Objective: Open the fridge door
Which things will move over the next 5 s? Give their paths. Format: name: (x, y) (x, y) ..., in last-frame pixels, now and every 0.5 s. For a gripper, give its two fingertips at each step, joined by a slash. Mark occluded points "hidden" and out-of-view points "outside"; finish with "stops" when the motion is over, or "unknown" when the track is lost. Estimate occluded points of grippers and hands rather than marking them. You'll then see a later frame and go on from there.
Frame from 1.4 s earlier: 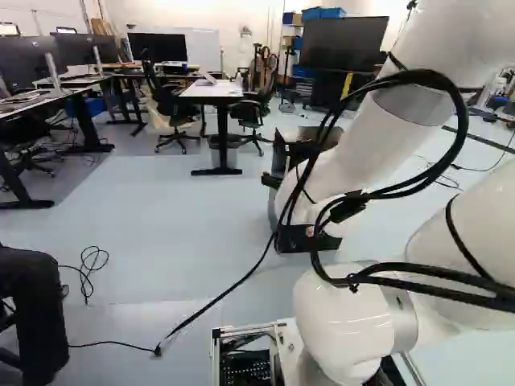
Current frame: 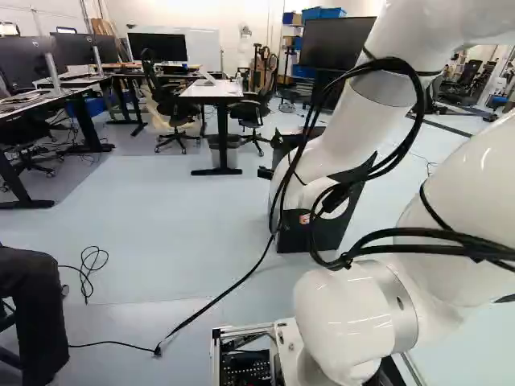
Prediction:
robot gripper: (291, 145)/(320, 145) (292, 147)/(319, 148) (293, 149)/(319, 150) (294, 151)/(317, 154) (294, 153)/(315, 158) (295, 155)/(313, 162) (295, 155)/(311, 164) (295, 155)/(309, 166) (293, 154)/(305, 166) (292, 153)/(302, 166) (291, 152)/(300, 165)

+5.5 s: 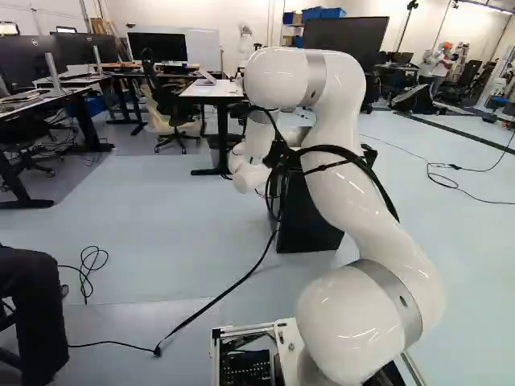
black mini fridge door: (319, 203) (319, 203) (319, 203) (319, 203) (319, 203) (320, 203) (321, 206) (329, 211) (338, 216) (347, 222) (353, 225)
black tether cord: (219, 298) (219, 298) (219, 298) (219, 298) (219, 298) (219, 298) (220, 298) (223, 296) (226, 293) (229, 291) (231, 291)
robot gripper: (290, 151)/(297, 164) (290, 151)/(297, 164) (292, 151)/(297, 162) (293, 152)/(298, 161) (295, 152)/(299, 160) (297, 153)/(301, 160) (302, 156)/(306, 163) (316, 166)/(318, 174) (331, 176)/(330, 184) (345, 185)/(343, 195) (351, 187)/(347, 198)

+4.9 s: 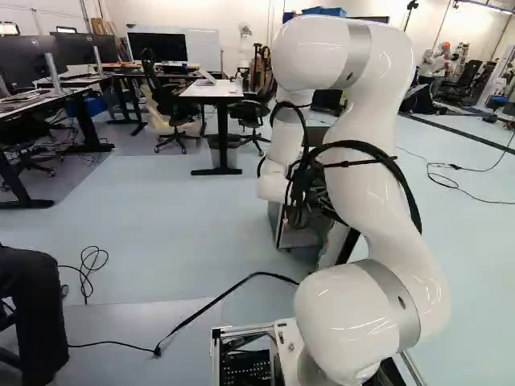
black mini fridge door: (352, 224) (355, 225) (355, 225) (356, 225) (361, 228) (372, 231) (376, 232) (376, 232) (377, 232) (381, 232) (386, 233)
black tether cord: (231, 291) (232, 292) (232, 292) (232, 292) (234, 294) (239, 304) (241, 309) (241, 309) (241, 309) (244, 315) (250, 326)
robot gripper: (351, 187)/(347, 198) (352, 187)/(348, 198) (352, 180)/(348, 191) (354, 174)/(350, 185) (364, 172)/(361, 183) (377, 172)/(374, 184) (379, 173)/(376, 184) (379, 173)/(376, 184) (381, 171)/(378, 183) (387, 171)/(383, 182) (392, 171)/(389, 183)

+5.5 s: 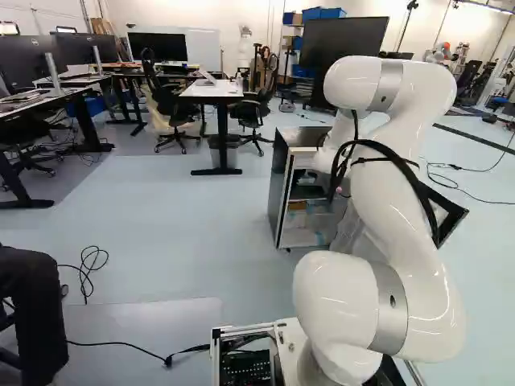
robot gripper: (398, 172)/(395, 183) (387, 172)/(384, 184) (374, 171)/(374, 182) (367, 168)/(370, 180) (363, 165)/(368, 176) (356, 159)/(365, 170) (346, 153)/(360, 162) (334, 149)/(354, 155) (321, 147)/(346, 150) (311, 145)/(338, 147) (303, 146)/(332, 146)

